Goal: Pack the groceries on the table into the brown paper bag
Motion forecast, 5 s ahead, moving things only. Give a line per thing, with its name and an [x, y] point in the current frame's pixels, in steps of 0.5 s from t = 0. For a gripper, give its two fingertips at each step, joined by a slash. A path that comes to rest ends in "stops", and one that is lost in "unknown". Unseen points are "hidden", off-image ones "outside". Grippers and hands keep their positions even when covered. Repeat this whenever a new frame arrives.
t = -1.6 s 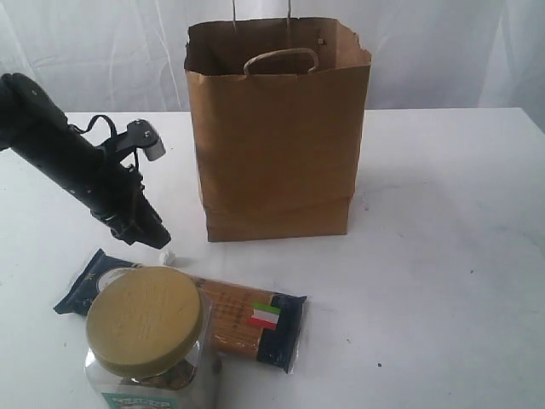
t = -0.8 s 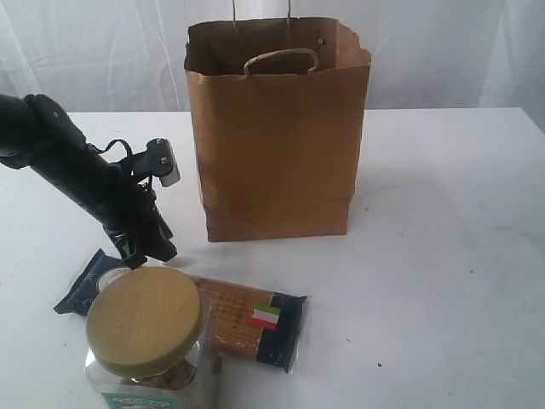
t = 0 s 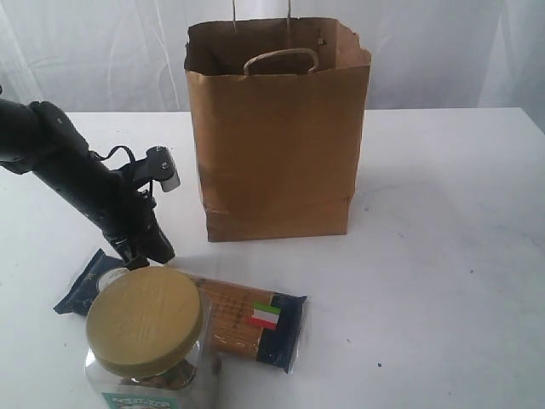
robot's left gripper: [190, 210]/[193, 216] [185, 208]/[188, 212] [97, 27]/[102, 30] outside outside outside outside outside outside outside outside
robot's right gripper: outside outside outside outside outside outside outside outside [409, 96]/[409, 96] [427, 338]/[427, 338] [272, 242]/[272, 242]

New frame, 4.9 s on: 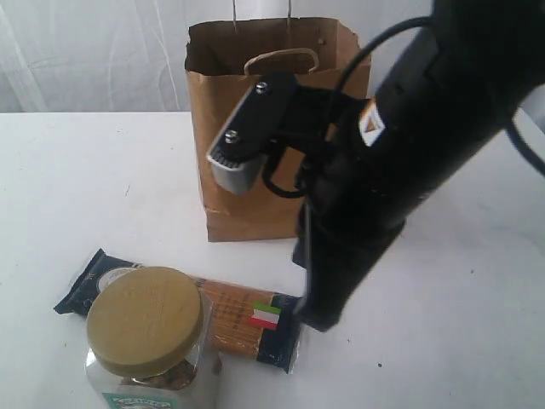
clear jar with gold lid: [152, 349] [152, 349] [152, 349] [152, 349] [146, 349] [21, 375] [19, 375] [19, 378] [19, 384] [19, 378] [19, 375]
robot's right gripper: [306, 261]/[306, 261] [209, 261]/[244, 195] [141, 302]/[207, 225] [264, 238]/[279, 225] [217, 339]/[217, 338] [100, 396]/[100, 396] outside/[85, 379] outside/[101, 355] outside/[26, 203] outside/[43, 189] outside/[14, 190]

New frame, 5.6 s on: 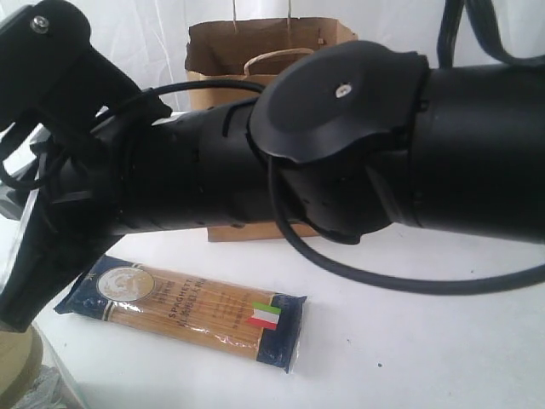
clear jar with gold lid: [19, 375] [19, 375] [19, 375] [66, 379] [95, 382] [102, 381] [113, 372] [120, 358] [126, 356] [126, 356] [114, 351]
robot's left gripper: outside outside outside [2, 320]/[5, 319] [14, 266]/[17, 266] [24, 347]/[27, 347] [68, 326]/[71, 325] [26, 219]/[29, 218] outside stops
robot's right gripper: [2, 205]/[8, 198] [114, 237]/[114, 237] [164, 375]/[164, 374] [169, 353]/[169, 353] outside [200, 378]/[200, 378] outside [173, 396]/[173, 395] [198, 370]/[201, 366] outside/[244, 360] outside/[236, 331]

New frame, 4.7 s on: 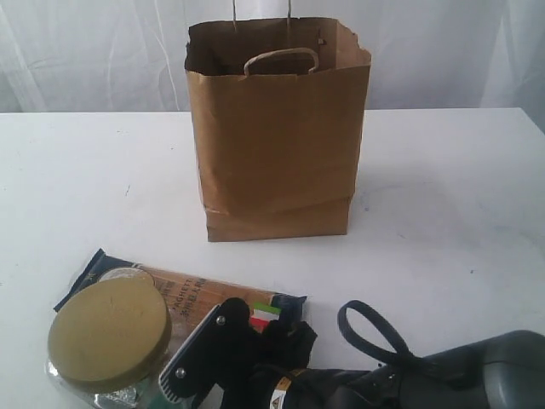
clear jar with gold lid: [126, 356] [106, 348] [100, 341] [102, 334] [101, 335] [97, 336] [75, 298] [53, 200] [81, 3] [251, 8] [272, 27]
robot's right gripper: outside/[246, 359] outside/[215, 325] outside/[179, 326] [73, 394]/[160, 314] [73, 388]/[149, 318] [71, 390]/[148, 319] [46, 362]/[132, 285] outside/[114, 193] outside outside outside

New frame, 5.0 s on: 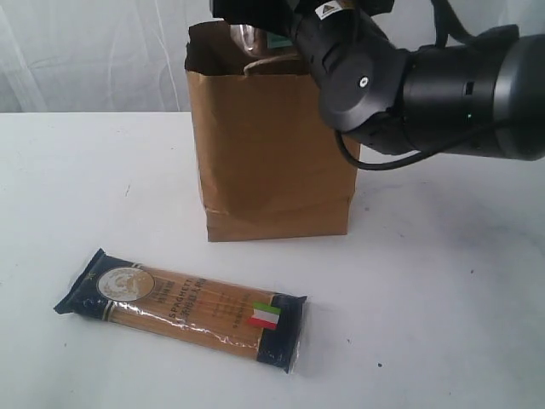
clear jar with gold lid: [272, 27] [271, 36] [271, 36] [271, 37] [273, 49] [275, 60] [278, 66] [279, 72] stops
robot's right gripper: outside [225, 12]/[301, 6] [225, 12]/[301, 7] [223, 11]/[298, 16] [222, 8]/[306, 16] [222, 7]/[308, 14] outside/[313, 3] outside outside outside outside

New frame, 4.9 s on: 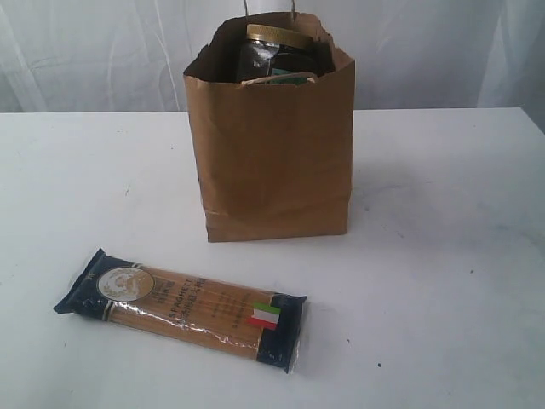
robot's left gripper: outside outside outside outside outside outside [22, 71]/[24, 73] [169, 278]/[167, 285] [223, 201]/[207, 320] [255, 209]/[251, 309] [285, 219]/[278, 308]

